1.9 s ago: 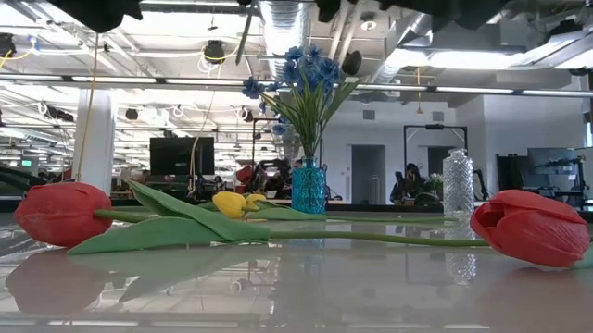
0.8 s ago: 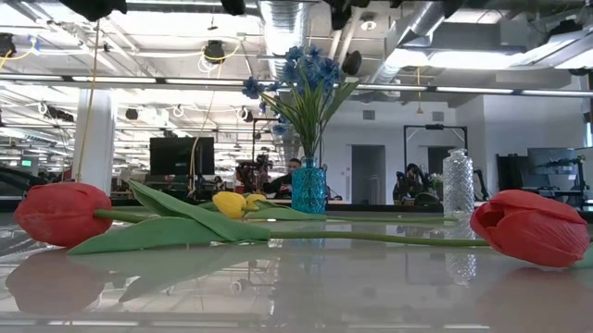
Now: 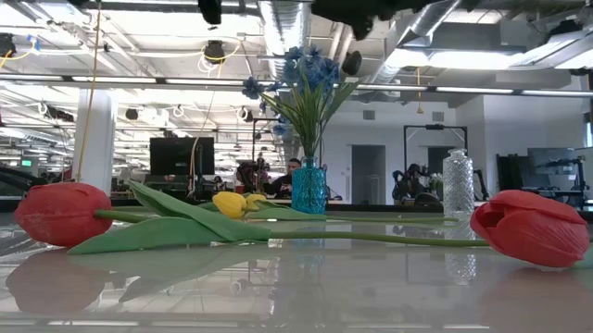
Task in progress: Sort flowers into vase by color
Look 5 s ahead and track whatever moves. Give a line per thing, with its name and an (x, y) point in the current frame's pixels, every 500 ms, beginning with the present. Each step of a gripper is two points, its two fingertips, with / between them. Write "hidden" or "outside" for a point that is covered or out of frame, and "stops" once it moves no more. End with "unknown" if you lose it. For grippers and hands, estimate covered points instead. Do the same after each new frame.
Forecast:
blue flower bunch: (295, 113) (295, 113) (295, 113) (295, 113) (295, 113) (295, 115) (296, 116) (293, 113) (174, 94) (221, 141) (215, 139)
blue flower bunch: (315, 111) (315, 111) (315, 111) (315, 111) (315, 111) (315, 111) (317, 111) (319, 111) (299, 116) stops
blue glass vase: (309, 188) (309, 188) (309, 188) (309, 188) (309, 188) (309, 188) (309, 188) (309, 188) (271, 187) stops
dark blue tulip: (298, 9) (268, 18) (268, 34) (276, 46) (279, 52) (291, 80) (297, 102) (296, 109) (289, 102) stops
dark blue tulip: (330, 113) (330, 113) (330, 113) (330, 113) (330, 113) (330, 113) (330, 113) (330, 113) (277, 120) stops
robot's left gripper: outside (263, 16)/(263, 16) (276, 48)/(276, 48) (285, 57)/(285, 57) (285, 60)/(285, 60) (297, 87)/(297, 87) (305, 109)/(305, 109) (286, 92)/(293, 87) (243, 19)/(247, 9) (249, 32)/(253, 23) outside
robot's right gripper: (316, 1)/(312, 12) (371, 65)/(366, 75) (375, 73)/(371, 81) (374, 73)/(370, 81) (374, 74)/(370, 82) (374, 74)/(371, 83) (375, 76)/(372, 84) (375, 75)/(372, 84) (372, 67)/(369, 77) (369, 59)/(366, 69) (363, 63)/(359, 72)

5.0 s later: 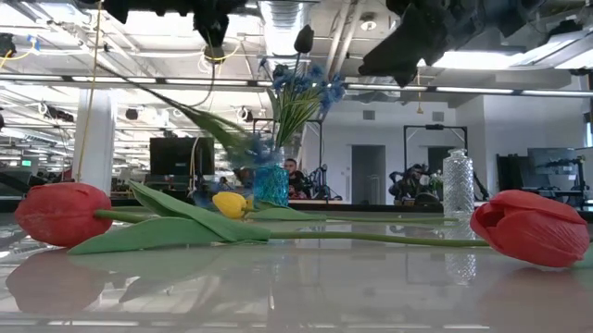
blue flower bunch: (215, 139) (197, 166) (192, 188) (193, 194) (192, 195) (196, 194) (222, 176) (227, 123) (232, 70) (241, 25) (263, 17)
robot's left gripper: outside (212, 17)/outside (196, 126)/(177, 105) (199, 165)/(174, 161) (170, 187)/(142, 186) (162, 208)/(135, 212) (183, 179)/(183, 179) (237, 12)/(237, 12) (226, 38)/(226, 38) (235, 7)/(235, 7) outside
robot's right gripper: (363, 63)/(359, 72) (335, 119)/(329, 127) (323, 118)/(318, 126) (324, 120)/(318, 127) (324, 124)/(319, 130) (326, 126)/(321, 132) (337, 138)/(330, 144) (347, 151)/(340, 156) (345, 149)/(338, 154) (292, 55)/(291, 64) (289, 24)/(287, 34)

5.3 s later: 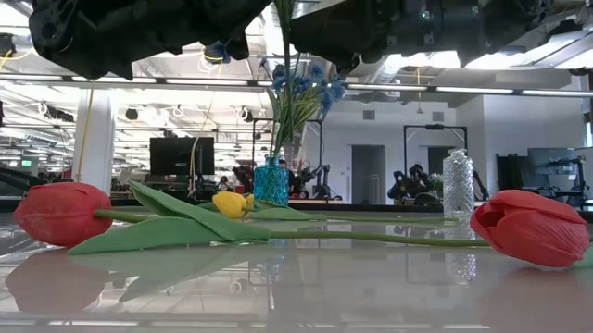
blue flower bunch: (276, 14) (287, 14) (301, 29) (314, 40) (316, 22) (301, 11) (294, 12) (296, 13) (296, 15) (296, 16) (292, 16)
robot's left gripper: outside outside (296, 24)/(295, 21) (244, 20)/(220, 6) (183, 8)/outside (240, 24)/(229, 12) (302, 31)/(299, 23) (296, 54)/(291, 47) (293, 57)/(290, 49) (302, 43)/(299, 34) (302, 43)/(301, 42)
robot's right gripper: (291, 28)/(288, 40) (289, 29)/(287, 40) (295, 48)/(295, 49) (326, 77)/(326, 78) (326, 66)/(326, 68) (290, 3)/(289, 5) (287, 11)/(287, 13) (288, 30)/(287, 32) (289, 22)/(288, 25) (288, 16)/(287, 19) (287, 15)/(286, 18)

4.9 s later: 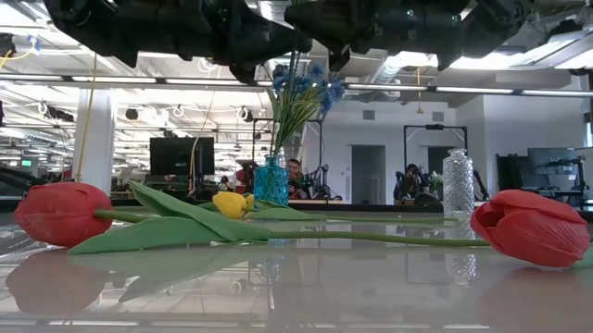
blue flower bunch: (296, 17) (273, 16) (250, 15) (234, 21) (248, 56) (254, 73) (258, 81) (262, 98) (259, 109) (255, 113) (248, 115)
robot's left gripper: (302, 41)/(301, 39) (301, 48)/(301, 47) (267, 13)/(267, 12) (237, 61)/(237, 61) (264, 99)/(264, 99) (267, 111)/(267, 111) (268, 122)/(268, 122) (268, 140)/(268, 140) (269, 145)/(274, 143) (258, 143)/(263, 142) (218, 152)/(219, 150)
robot's right gripper: (287, 14)/(286, 17) (290, 31)/(286, 44) (304, 88)/(299, 101) (309, 98)/(304, 110) (314, 103)/(308, 116) (316, 104)/(309, 117) (316, 103)/(309, 116) (316, 103)/(309, 116) (316, 103)/(309, 116) (316, 103)/(309, 116) (329, 127)/(322, 138)

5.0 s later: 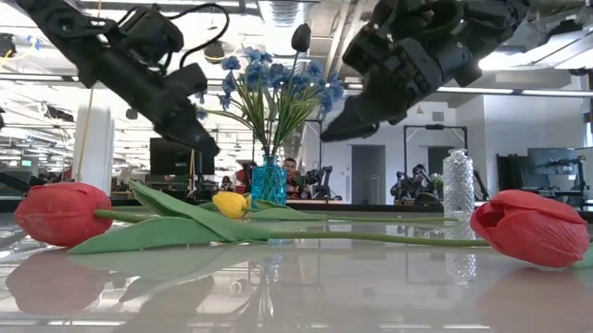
yellow tulip: (301, 213) (301, 213) (301, 213) (303, 213) (305, 213) (314, 189) (358, 79) (424, 42) (437, 57) (429, 74) (431, 91)
robot's left gripper: (218, 152)/(219, 150) (207, 95)/(203, 90) (171, 57)/(160, 46) (147, 39)/(128, 28) (142, 35)/(120, 27) (139, 32)/(117, 23) (139, 38)/(117, 30) (140, 38)/(118, 29) (141, 36)/(119, 28) (144, 39)/(123, 31) (144, 39)/(123, 31)
robot's right gripper: (329, 127)/(322, 138) (331, 129)/(322, 138) (335, 149)/(329, 152) (333, 210)/(331, 209) (335, 230)/(336, 228) (351, 224)/(351, 224) (380, 98)/(380, 98) (427, 50)/(427, 50) (438, 66)/(438, 66) (431, 82)/(431, 82) (428, 91)/(432, 91)

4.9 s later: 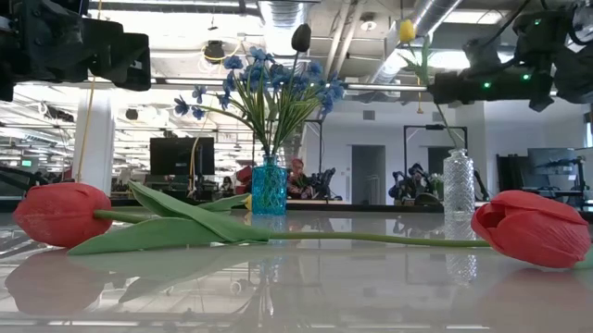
yellow tulip: (426, 81) (452, 130) (448, 131) stops
yellow tulip: (202, 207) (202, 207) (202, 207) (202, 207) (202, 207) (202, 207) (202, 207) (193, 206) (178, 200) (165, 191) (158, 121)
robot's left gripper: (144, 39)/(123, 31) (144, 40)/(123, 33) (144, 40)/(123, 33) (144, 41)/(124, 33) (178, 154)/(180, 153) (175, 174)/(178, 175) (168, 203)/(170, 206) (155, 217)/(155, 217) (134, 212)/(134, 212) (111, 181)/(111, 181) (112, 99)/(112, 99)
robot's right gripper: (428, 89)/(430, 89) (439, 97)/(442, 97) (445, 116)/(448, 116) (424, 91)/(423, 93) (406, 66)/(404, 69) (400, 79)/(398, 81) (402, 75)/(400, 77) (401, 75)/(399, 77) (400, 73)/(398, 74) (400, 72)/(398, 73) (401, 60)/(398, 63)

